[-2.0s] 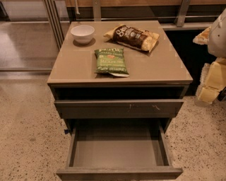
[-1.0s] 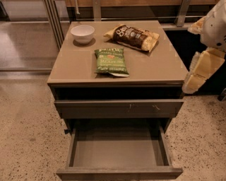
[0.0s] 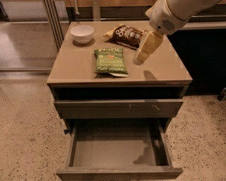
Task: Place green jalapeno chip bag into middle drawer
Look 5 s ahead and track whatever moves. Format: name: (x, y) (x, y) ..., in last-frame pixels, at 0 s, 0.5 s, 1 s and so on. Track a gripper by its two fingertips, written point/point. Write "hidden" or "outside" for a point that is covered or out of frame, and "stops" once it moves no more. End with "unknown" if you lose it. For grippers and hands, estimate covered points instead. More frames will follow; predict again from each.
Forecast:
green jalapeno chip bag: (111, 62) (111, 62) (111, 62) (111, 62) (111, 62) (111, 62) (111, 62) (111, 61) (111, 60) (114, 58) (114, 58)
robot gripper: (137, 63)/(146, 13) (136, 64)/(146, 14) (132, 68)/(142, 19) (124, 71)/(134, 26) (119, 72)/(128, 35) (113, 74)/(121, 45) (111, 75)/(118, 52) (111, 73)/(117, 55) (111, 71)/(116, 59) (117, 66)/(120, 56) (118, 65)/(121, 55)

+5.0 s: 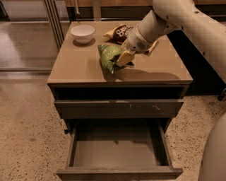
green jalapeno chip bag: (114, 58) (117, 62) (129, 70) (127, 69) (128, 75) (132, 101) (138, 119) (139, 126) (140, 135) (135, 145) (133, 149)
robot gripper: (118, 65)/(121, 55) (127, 69)/(128, 59) (142, 78)/(143, 66) (140, 77)/(141, 65) (141, 82)/(142, 70) (146, 107)/(145, 95) (151, 126)/(149, 113) (151, 133)/(150, 121) (150, 141)/(150, 130) (144, 152)/(143, 141) (142, 156)/(141, 144)

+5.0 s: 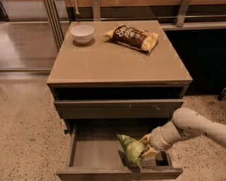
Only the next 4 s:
green jalapeno chip bag: (133, 149) (133, 150) (131, 147) (129, 143) (127, 141) (127, 141) (127, 141) (127, 143) (129, 143)
robot gripper: (142, 156)/(141, 144) (141, 156)/(140, 144) (138, 152)/(137, 141) (136, 149)/(135, 138) (133, 146)/(132, 136) (133, 146)/(132, 136) (133, 147)/(132, 135) (134, 152)/(132, 131) (141, 158)/(138, 123)

